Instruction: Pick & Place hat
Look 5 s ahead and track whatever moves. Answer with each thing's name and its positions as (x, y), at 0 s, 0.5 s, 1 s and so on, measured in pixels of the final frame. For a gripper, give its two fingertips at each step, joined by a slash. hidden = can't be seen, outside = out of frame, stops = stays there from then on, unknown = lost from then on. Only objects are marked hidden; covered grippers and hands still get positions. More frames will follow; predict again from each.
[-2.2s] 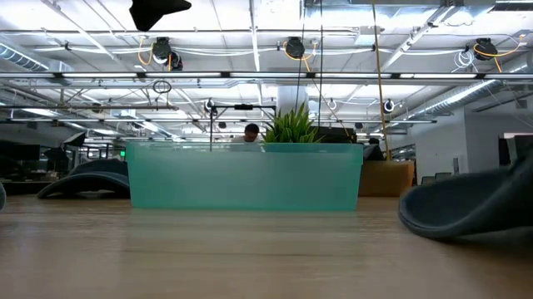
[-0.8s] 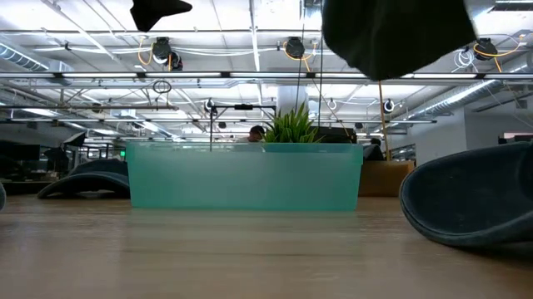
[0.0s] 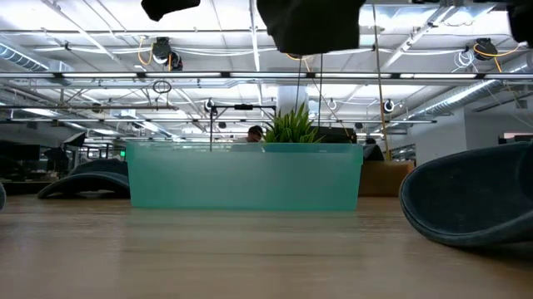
olive green baseball cap: (311, 15) hidden hidden hidden hidden hidden hidden hidden (203, 13) (183, 25) (181, 30)
robot's left gripper: (199, 2)/outside outside outside outside outside outside outside outside outside outside outside
robot's right gripper: outside outside outside outside outside outside outside outside outside/(272, 13) outside outside

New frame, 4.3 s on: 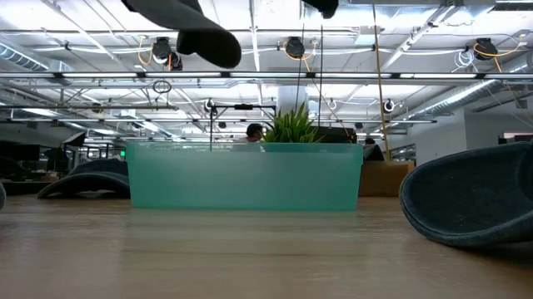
olive green baseball cap: (183, 23) (182, 28) (181, 33) (195, 30) (216, 23) (234, 20) (251, 20) (269, 19) (297, 22) (337, 26) (353, 27)

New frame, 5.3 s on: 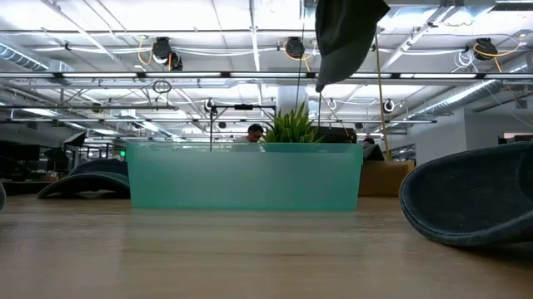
olive green baseball cap: (349, 30) (345, 28) (335, 38) (327, 68) (324, 106) (323, 132) (327, 139) (330, 141) (332, 141) (333, 143) (338, 154)
robot's right gripper: outside (332, 1)/(332, 1) outside (319, 42)/(319, 42) (323, 80)/(323, 80) (311, 108)/(311, 108) (318, 103)/(318, 103) (318, 107)/(325, 105) (298, 88)/(308, 86) (293, 122)/(293, 122) (318, 150)/(318, 150)

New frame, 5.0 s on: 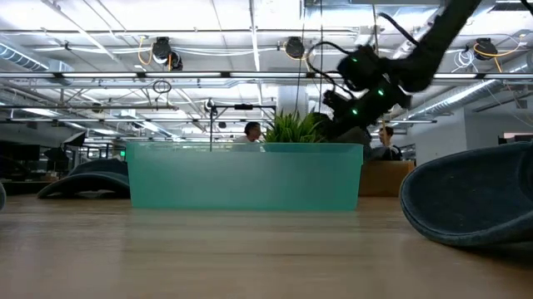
robot's right gripper: (318, 150)/(318, 150) (322, 140)/(322, 140) (325, 69)/(325, 69) (335, 28)/(336, 30) (332, 16)/(337, 33) outside outside outside outside outside outside

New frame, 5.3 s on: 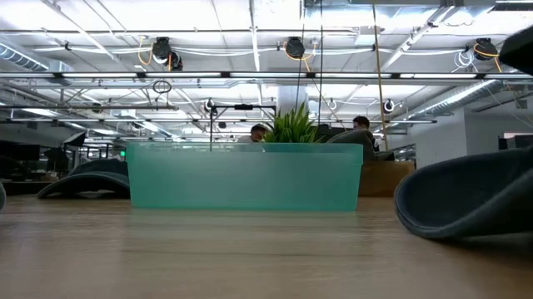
dark blue baseball cap: (488, 194) (472, 108) (448, 60) (413, 68) (391, 73) hidden hidden hidden hidden hidden hidden
robot's left gripper: outside outside outside outside (171, 13)/(177, 4) (168, 7)/outside outside outside outside outside outside
robot's right gripper: outside outside outside (380, 17)/(380, 17) (331, 69)/(331, 69) outside outside outside outside outside outside

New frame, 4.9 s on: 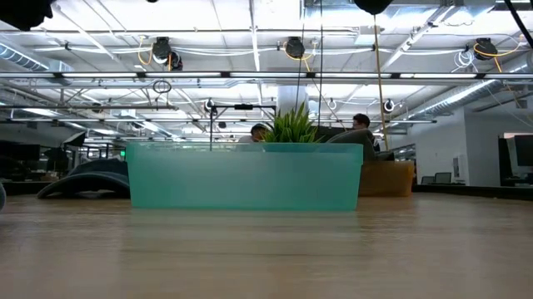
dark blue baseball cap: hidden hidden hidden hidden hidden hidden (138, 13) (154, 24) (170, 42) (225, 65) (260, 104)
robot's left gripper: outside outside outside outside outside outside outside outside outside (247, 2)/(247, 0) (272, 41)/(273, 40)

